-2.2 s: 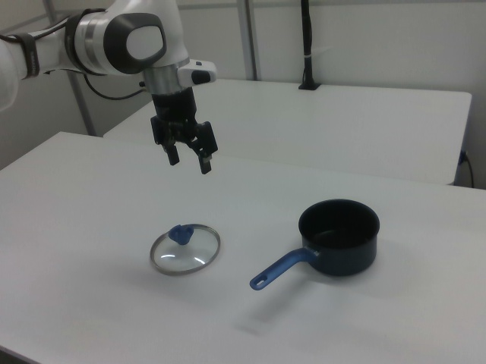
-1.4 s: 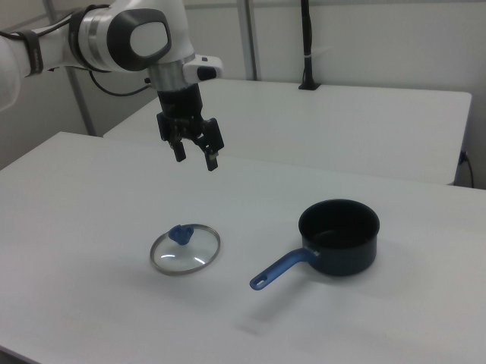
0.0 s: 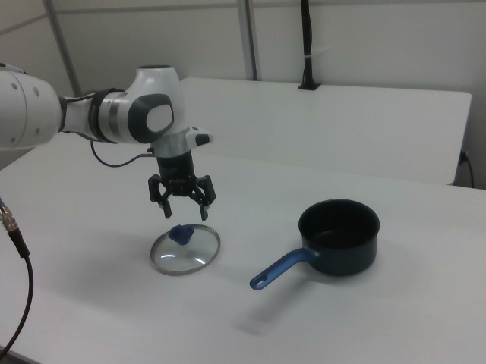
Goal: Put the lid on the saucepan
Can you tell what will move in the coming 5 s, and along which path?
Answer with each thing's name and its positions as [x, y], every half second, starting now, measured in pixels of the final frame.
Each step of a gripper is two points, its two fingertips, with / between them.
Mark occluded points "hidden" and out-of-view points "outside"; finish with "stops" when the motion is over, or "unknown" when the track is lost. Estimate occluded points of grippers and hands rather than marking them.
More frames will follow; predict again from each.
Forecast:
glass lid with blue knob: [185, 249] [186, 249] [186, 249] [194, 244] [229, 227] [264, 209] [292, 204] [309, 210] [322, 212] [328, 215] [334, 218]
gripper: [205, 219]/[171, 217] [198, 239]/[164, 239] [198, 237]/[169, 237] [196, 237]/[173, 237] [196, 201]/[172, 202] [253, 178]/[229, 178] [308, 200]/[284, 197] [319, 199]/[296, 194] [331, 203]/[308, 197] [338, 203]/[315, 197] [344, 208]/[321, 201]

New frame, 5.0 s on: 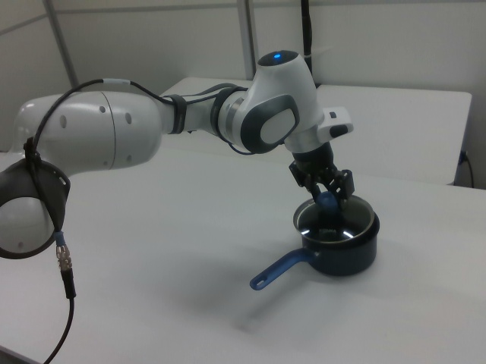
glass lid with blue knob: [334, 218] [335, 217] [339, 219] [344, 221] [344, 223] [340, 224] [335, 226] [330, 227] [326, 229] stops
dark saucepan with blue handle: [331, 242] [331, 242] [331, 242] [331, 243] [330, 243] [327, 245] [323, 246] [320, 247] [316, 249] stops
gripper: [344, 208]/[321, 201] [346, 206]/[323, 200] [351, 205]/[329, 199] [355, 220]/[336, 215] [354, 221]/[336, 216] [346, 225]/[330, 220] [344, 226]/[328, 220] [334, 230]/[318, 223] [333, 230]/[318, 223] [337, 231]/[311, 218] [328, 213]/[296, 198]

